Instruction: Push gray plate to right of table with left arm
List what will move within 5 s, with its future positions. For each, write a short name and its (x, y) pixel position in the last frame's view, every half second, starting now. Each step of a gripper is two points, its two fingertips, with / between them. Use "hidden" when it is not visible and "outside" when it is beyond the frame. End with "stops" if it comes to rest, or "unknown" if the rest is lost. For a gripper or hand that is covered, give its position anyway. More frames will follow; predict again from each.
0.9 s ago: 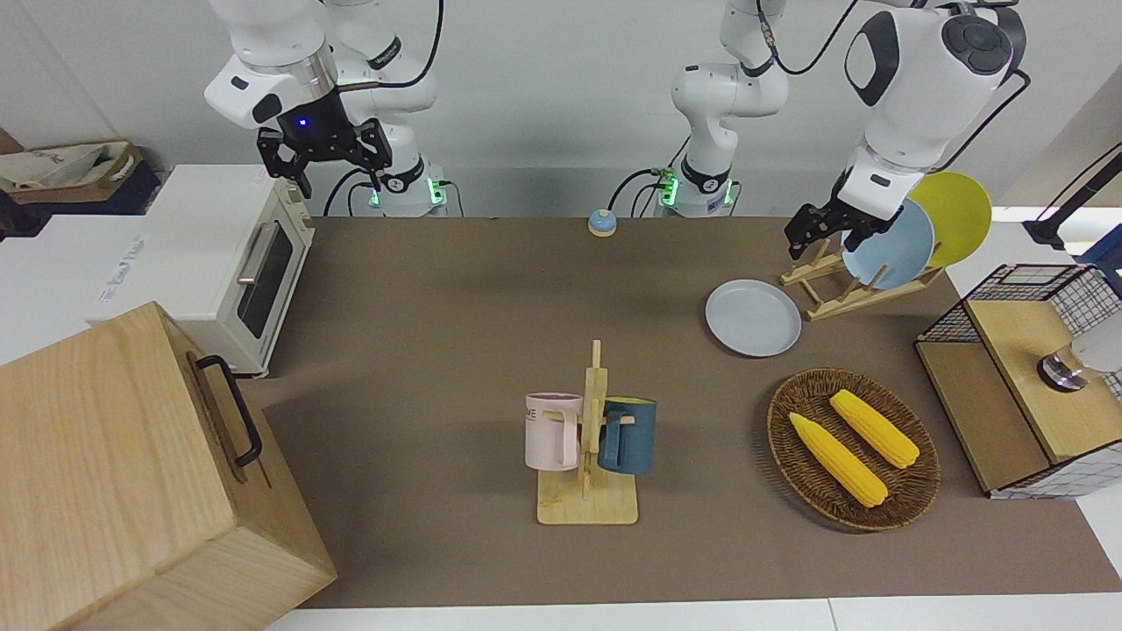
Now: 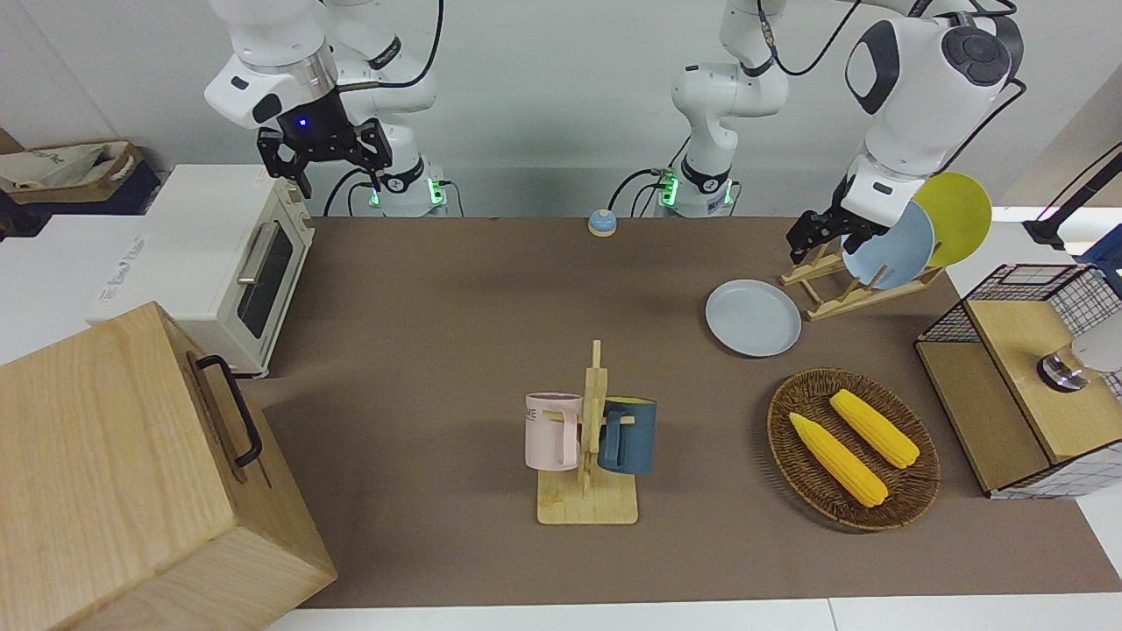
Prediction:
gray plate: (752, 317) (752, 317) (752, 317) (752, 317) (752, 317) (752, 317) (756, 331) (757, 337) (757, 337) (728, 343) (682, 345)
robot's left gripper: (797, 260)/(846, 250) (814, 279)/(862, 271) (803, 295)/(846, 287) (792, 314)/(833, 309) (788, 325)/(827, 322) (783, 332)/(821, 330) (793, 335)/(800, 334) (796, 334)/(798, 333) (796, 334)/(797, 333) (769, 337)/(771, 337) (719, 336)/(721, 335)

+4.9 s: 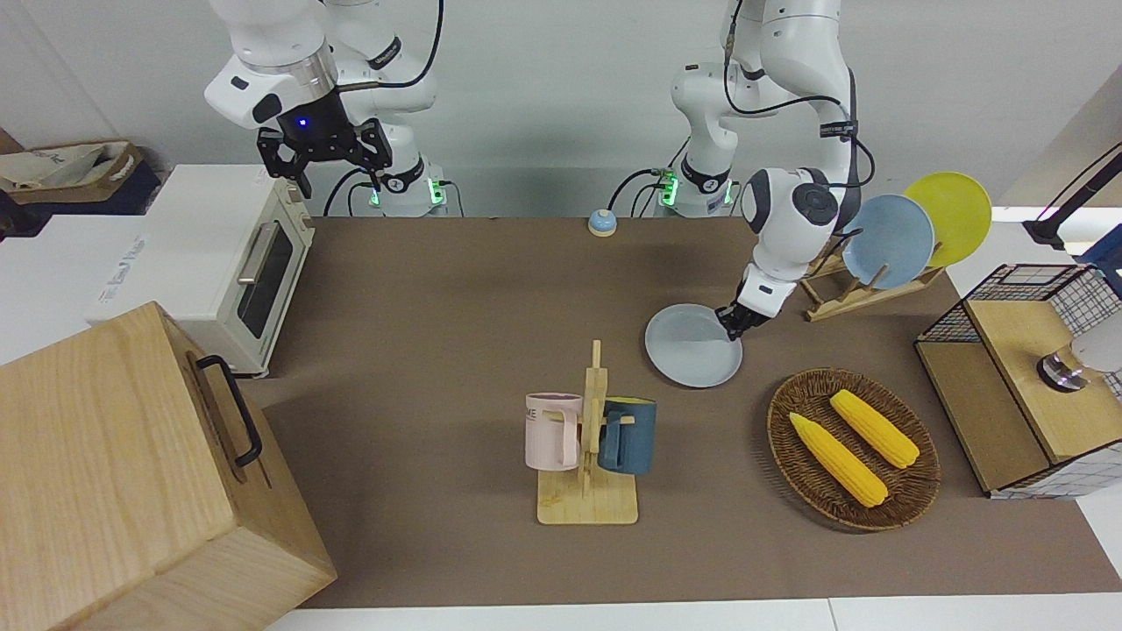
gray plate: (692, 345) (650, 343) (596, 340) (565, 342) (535, 343) (513, 336) (504, 331) stops
robot's left gripper: (731, 337)/(733, 336) (689, 332)/(690, 332) (636, 328)/(637, 328) (606, 330)/(608, 329) (573, 327)/(574, 326) (551, 320)/(553, 319) (541, 320)/(551, 316) (528, 324)/(566, 310) (556, 303)/(599, 290) (658, 281)/(706, 266) (759, 261)/(810, 249)

